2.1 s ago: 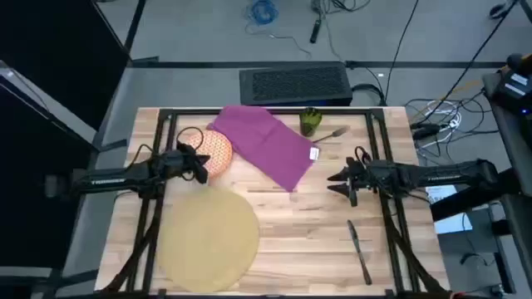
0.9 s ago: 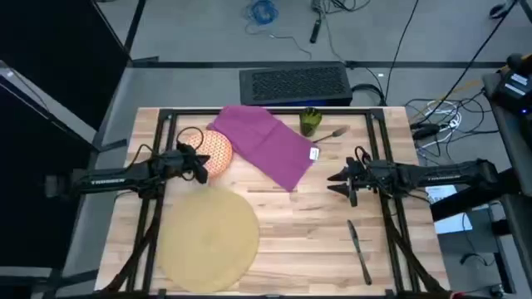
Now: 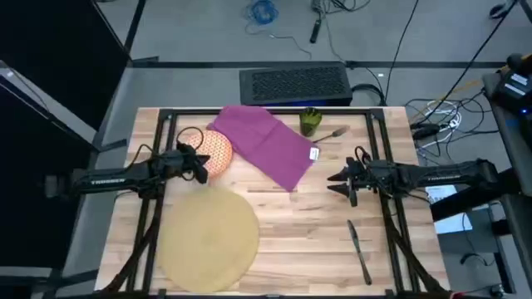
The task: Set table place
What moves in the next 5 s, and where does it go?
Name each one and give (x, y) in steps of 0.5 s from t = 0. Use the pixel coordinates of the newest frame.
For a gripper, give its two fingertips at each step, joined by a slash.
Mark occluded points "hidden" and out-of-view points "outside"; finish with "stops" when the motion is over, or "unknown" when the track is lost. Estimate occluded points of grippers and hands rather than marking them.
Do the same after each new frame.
orange patterned plate: (206, 154) (206, 154) (206, 154) (206, 154) (206, 154) (206, 154) (206, 154) (206, 154) (207, 154) (211, 156) (217, 158)
left gripper: (210, 156)/(209, 159) (208, 148)/(208, 150) (204, 135)/(204, 138) (202, 121)/(202, 124) (189, 118)/(190, 121) (167, 119)/(169, 122) (181, 138)/(183, 140) (179, 142)/(181, 145) (182, 146)/(184, 148) (186, 142)/(188, 144) (190, 133)/(192, 135)
right gripper: (327, 179)/(327, 187) (326, 178)/(327, 186) (331, 162)/(332, 171) (332, 146)/(333, 156) (294, 141)/(294, 149) (239, 140)/(239, 144) (226, 171)/(227, 174) (229, 168)/(229, 170) (231, 166)/(232, 168) (236, 169)/(237, 171) (244, 174)/(245, 177)

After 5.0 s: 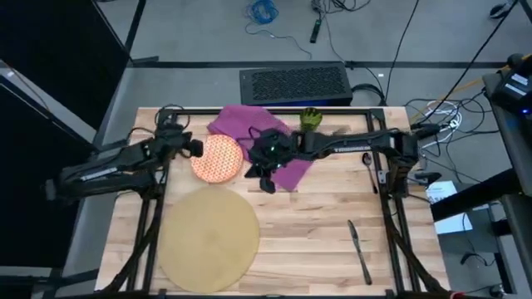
round tan placemat: (208, 239) (208, 239) (212, 238) (234, 233) (260, 230) (271, 233) stops
right gripper: (244, 174)/(245, 177) (240, 214)/(243, 217) (250, 212)/(254, 214) (270, 209)/(273, 211) (289, 209)/(292, 210) (292, 211)/(295, 213) (253, 167)/(257, 169) (242, 157)/(249, 162) (237, 152)/(247, 159) (238, 151)/(248, 154) (237, 151)/(249, 154)

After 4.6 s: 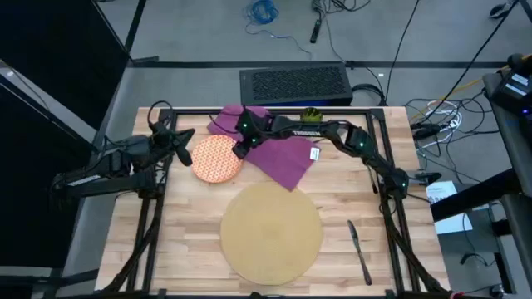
orange patterned plate: (217, 158) (217, 158) (216, 158) (214, 159) (211, 161) (212, 167) (218, 176) (225, 180) stops
right gripper: (238, 150)/(249, 154) (237, 151)/(249, 154) (237, 152)/(248, 155) (235, 154)/(243, 155) (233, 155)/(239, 156) (233, 157)/(237, 158) (236, 159)/(240, 159) (241, 162)/(248, 161) (244, 165)/(253, 164) (244, 167)/(254, 165) (244, 169)/(251, 168)

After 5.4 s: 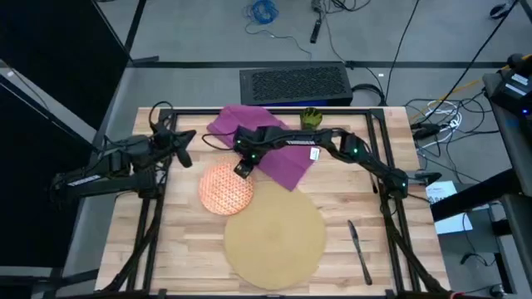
orange patterned plate: (226, 189) (230, 186) (244, 194) (253, 199) (254, 200) (254, 200) (254, 200) (254, 200) (252, 200) (249, 201) (249, 203)
round tan placemat: (275, 236) (280, 240) (283, 241) (290, 242) (291, 242) (291, 242) (291, 242) (291, 242) (290, 241) (289, 241) (293, 238)
left gripper: (196, 130)/(197, 132) (196, 130)/(197, 132) (196, 130)/(197, 132) (197, 131)/(198, 133) (198, 133)/(198, 135) (198, 133)/(199, 135) (206, 130)/(207, 133) (211, 132)/(212, 134) stops
right gripper: (244, 172)/(248, 171) (246, 165)/(249, 164) (259, 174)/(263, 173) (268, 176)/(273, 176) (273, 175)/(282, 175) (286, 176)/(290, 171) (287, 181)/(290, 177) (280, 189)/(285, 189) (274, 193)/(280, 195) (271, 195)/(275, 197) (271, 196)/(274, 199)

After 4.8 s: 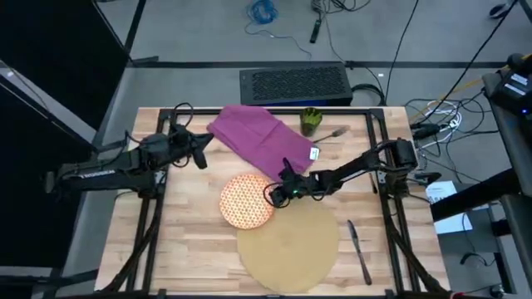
orange patterned plate: (247, 201) (251, 207) (264, 206) (296, 229) (295, 233) (294, 235) (293, 235) (293, 235) (293, 235) (289, 237) (282, 241)
round tan placemat: (288, 241) (300, 233) (302, 232) (302, 232) (300, 233) (299, 233) (299, 233) (299, 233) (299, 233) (295, 235) (287, 238)
right gripper: (269, 196)/(273, 199) (274, 197)/(276, 199) (285, 192)/(288, 194) (313, 210)/(316, 212) (313, 216)/(315, 217) (313, 220)/(315, 222) (312, 220)/(317, 224) (314, 219)/(322, 225) (315, 215)/(322, 221) (308, 212)/(314, 217) (297, 210)/(302, 214)

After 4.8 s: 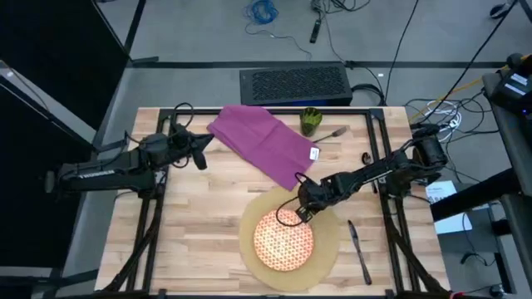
purple cloth napkin: (265, 145) (265, 145) (265, 145) (265, 145) (265, 145) (265, 145) (265, 145) (265, 145) (265, 145) (265, 145) (254, 152)
left gripper: (214, 134)/(214, 136) (212, 133)/(213, 136) (210, 133)/(211, 135) (211, 134)/(212, 137) (212, 136)/(212, 139) (219, 125)/(219, 129) (234, 117)/(233, 122) (254, 144)/(252, 150) (254, 150)/(247, 162) (249, 156)/(245, 163) (238, 169)/(237, 172)
right gripper: (301, 212)/(306, 216) (292, 208)/(297, 211) (283, 204)/(288, 207) (306, 181)/(308, 186) (330, 158)/(329, 165) (342, 137)/(337, 143) (340, 127)/(331, 135) (324, 137)/(317, 144) stops

